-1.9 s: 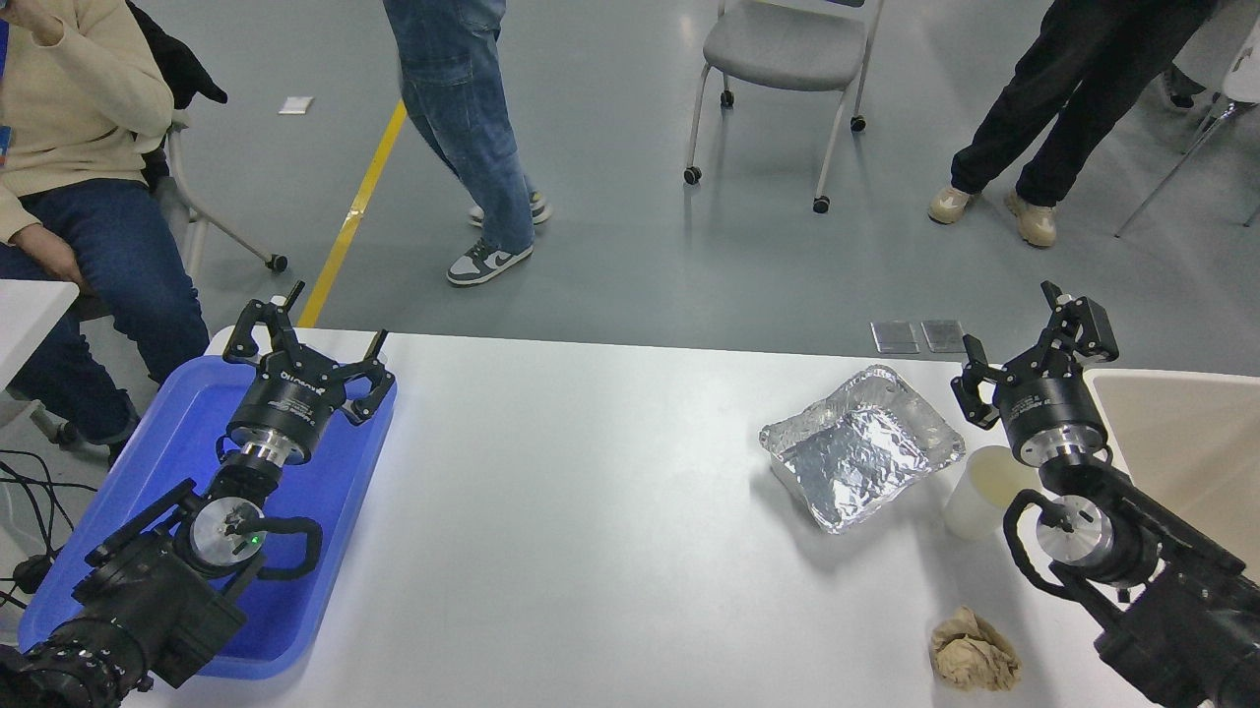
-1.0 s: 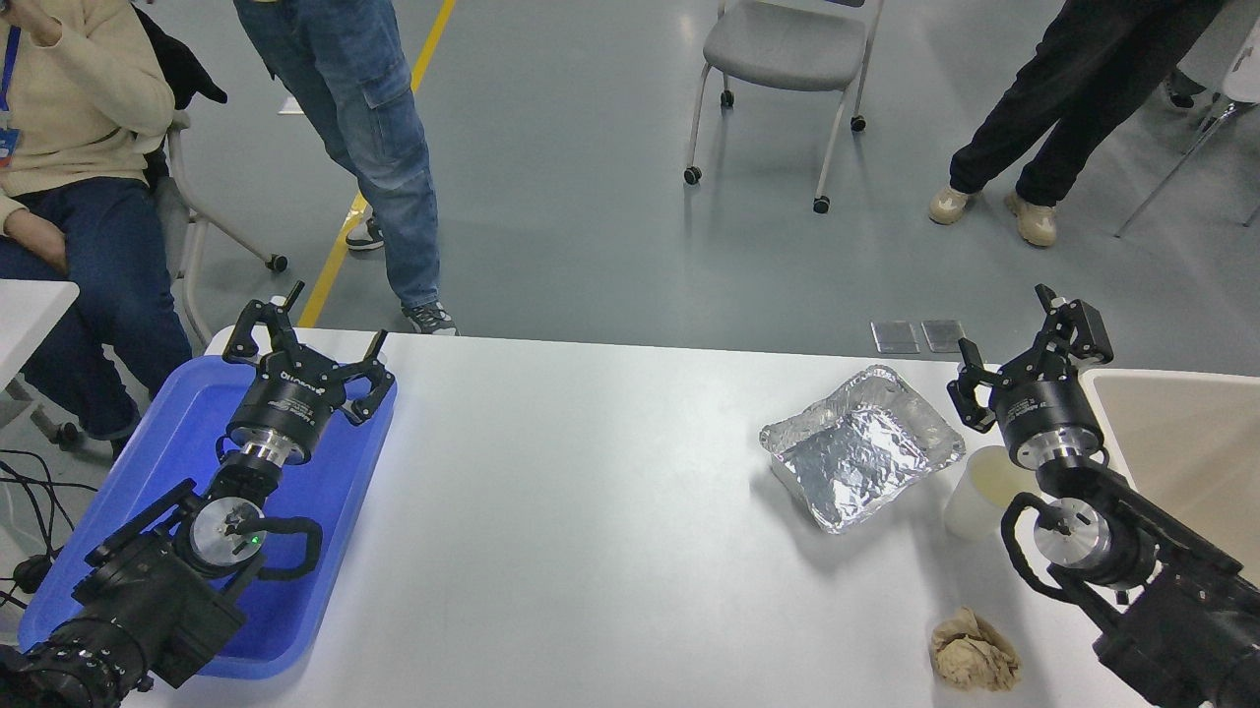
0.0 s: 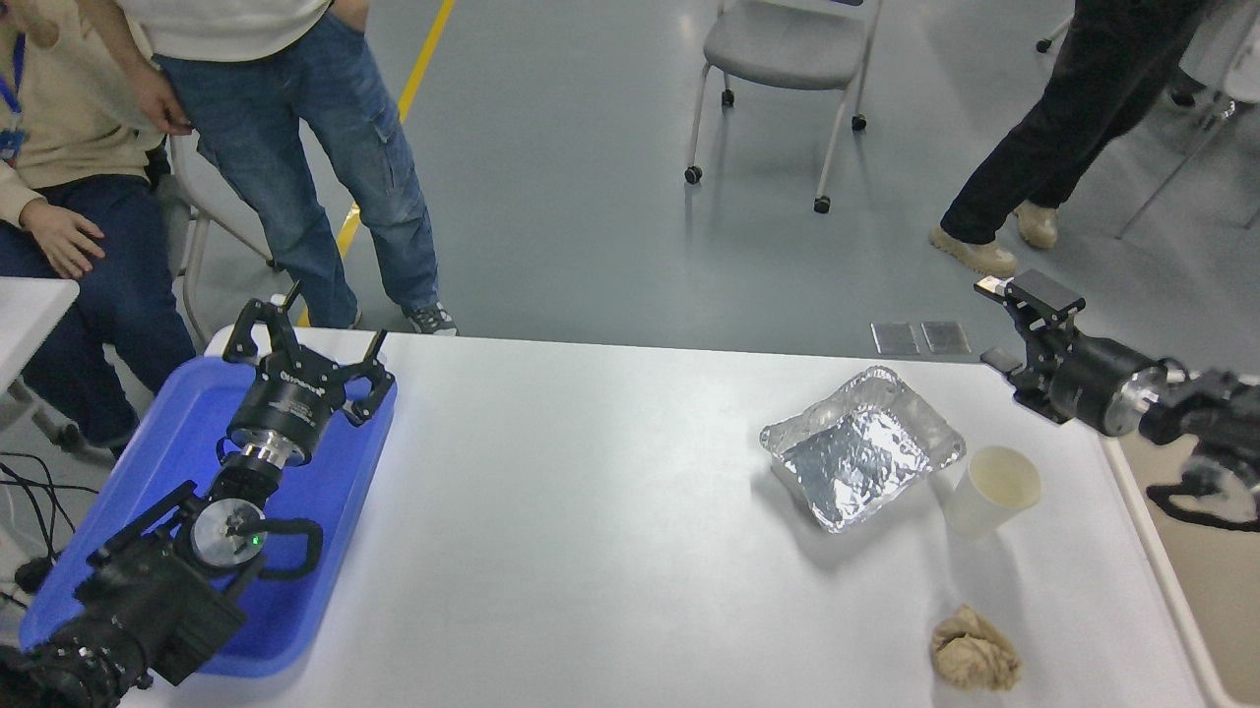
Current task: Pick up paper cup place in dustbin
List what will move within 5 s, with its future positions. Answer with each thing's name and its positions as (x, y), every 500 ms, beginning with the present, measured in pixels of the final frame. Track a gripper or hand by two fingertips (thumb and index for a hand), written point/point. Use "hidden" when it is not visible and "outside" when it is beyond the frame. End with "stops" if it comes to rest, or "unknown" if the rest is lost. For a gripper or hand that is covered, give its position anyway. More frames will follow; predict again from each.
human hand on the left: (100, 232)/(102, 254) (83, 246)/(69, 277) (81, 252)/(68, 278) (92, 260)/(100, 289) stops
human hand on the right: (179, 110)/(189, 130) (192, 132)/(196, 151) (179, 130)/(183, 147) stops
robot's right gripper: (977, 288)/(978, 355) (967, 334)/(1021, 385) (989, 409)/(1079, 431) (1026, 398)/(1133, 396) (1032, 369)/(1139, 373) (977, 385)/(1067, 392) (972, 424)/(1054, 425) (987, 472)/(1067, 474) (987, 477)/(1053, 479) (1022, 501)/(1022, 501) (1017, 486)/(1017, 486)

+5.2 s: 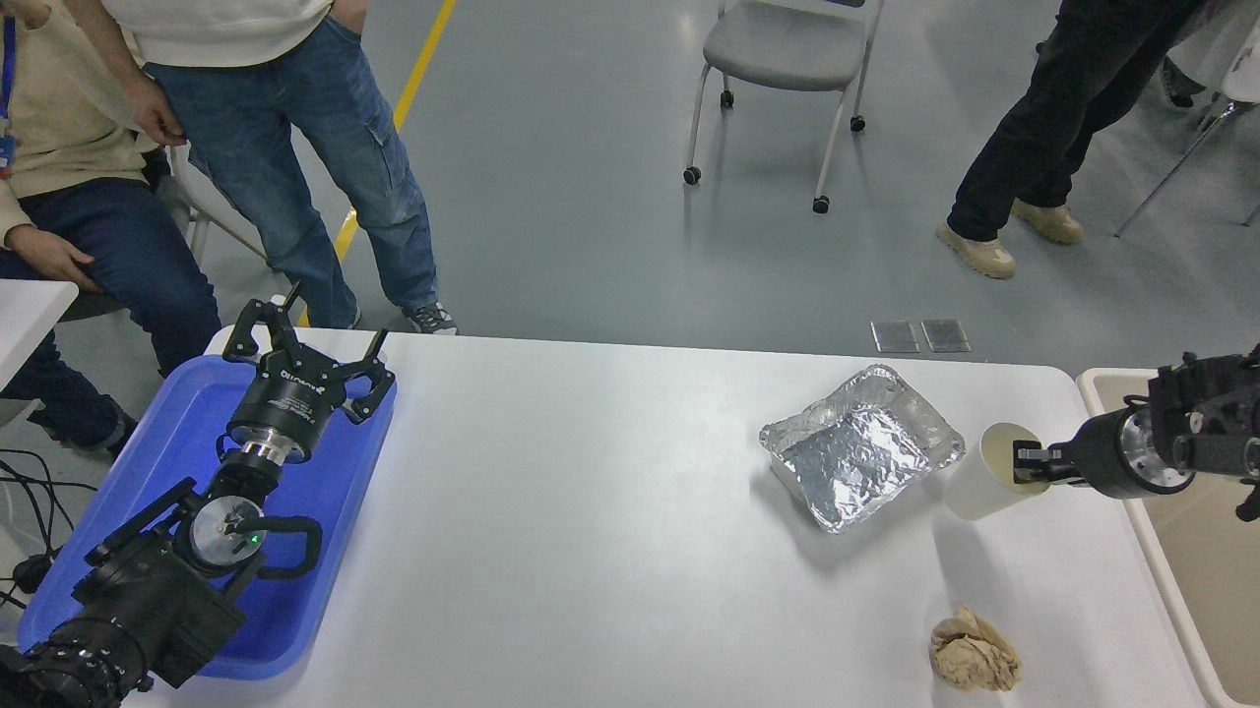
white paper cup: (996, 472) (1025, 447) (1069, 366) (1144, 325) (1223, 323) hidden hidden hidden hidden hidden hidden
robot's right gripper: (1021, 478)/(1021, 478) (1052, 463)/(1052, 463) (1103, 381)/(1103, 381) (1164, 328)/(1164, 328) outside outside outside outside outside outside (1220, 447)/outside

